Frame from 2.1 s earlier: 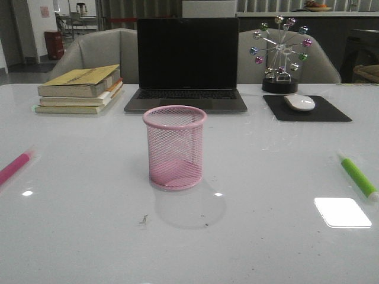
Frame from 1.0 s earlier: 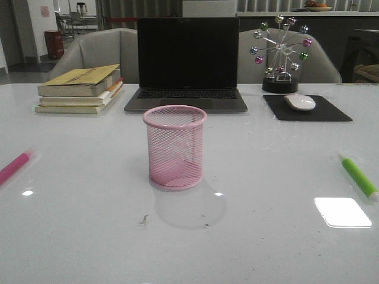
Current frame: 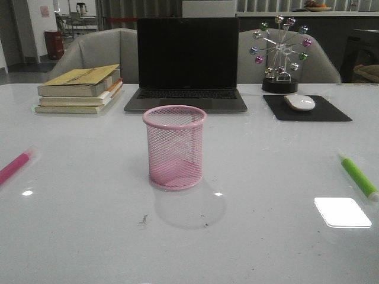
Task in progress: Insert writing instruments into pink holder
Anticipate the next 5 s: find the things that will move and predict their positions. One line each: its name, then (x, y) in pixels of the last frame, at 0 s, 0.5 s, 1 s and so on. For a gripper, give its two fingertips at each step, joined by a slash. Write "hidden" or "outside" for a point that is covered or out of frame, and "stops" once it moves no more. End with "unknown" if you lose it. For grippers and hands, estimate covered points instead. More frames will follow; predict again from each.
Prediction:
green highlighter pen: (358, 176) (358, 176) (358, 176) (358, 176) (358, 176) (358, 176) (358, 176) (358, 176) (358, 176) (359, 177) (355, 160)
robot's right gripper: outside outside outside outside (368, 119)/outside (348, 155)/outside (344, 178)/outside (348, 180)/outside (348, 183)/(378, 185) (353, 186)/(378, 187) (355, 183)/(376, 184)

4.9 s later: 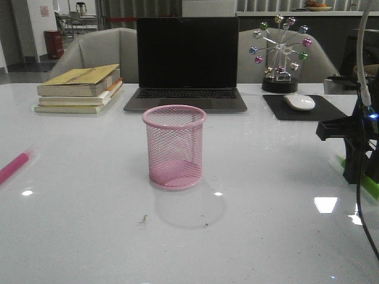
green highlighter pen: (360, 177) (337, 96) (249, 13) (188, 37) (180, 73) (175, 107) (172, 138) stops
robot's left gripper: outside outside outside outside outside outside outside outside outside outside/(26, 144) outside/(37, 156)
robot's right gripper: (355, 186)/(376, 187) (327, 100)/(347, 100) (233, 10)/(251, 11) (179, 46)/(196, 45) (171, 91)/(187, 88) (165, 108)/(192, 102) (191, 85)/(222, 79) outside outside stops

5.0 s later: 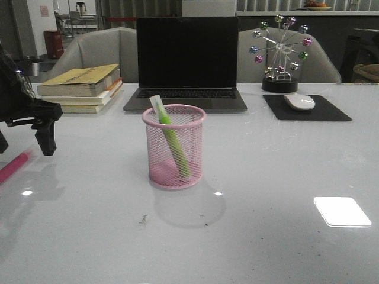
green highlighter pen: (172, 138) (172, 138) (172, 138) (172, 138) (173, 138) (173, 137) (174, 136) (181, 138) (180, 138) (177, 137) (177, 137)
pink highlighter pen: (13, 167) (13, 167) (12, 168) (15, 128) (57, 102) (107, 83) (158, 65) (168, 111) (169, 138) (166, 137) (166, 137)
robot's left gripper: outside/(37, 155) outside/(32, 166) outside/(20, 169) (4, 139)/(17, 139) outside (146, 26)/(159, 26) (165, 67)/(177, 69) (175, 89)/(188, 91) (167, 58)/(191, 62) (89, 33)/(112, 38) outside
robot's right gripper: outside outside outside outside outside outside outside outside outside outside (378, 35)/outside

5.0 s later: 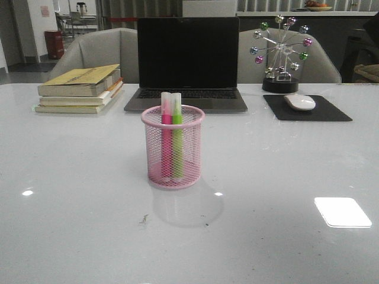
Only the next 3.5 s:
robot's right gripper: (378, 35)/outside outside outside outside outside outside outside outside

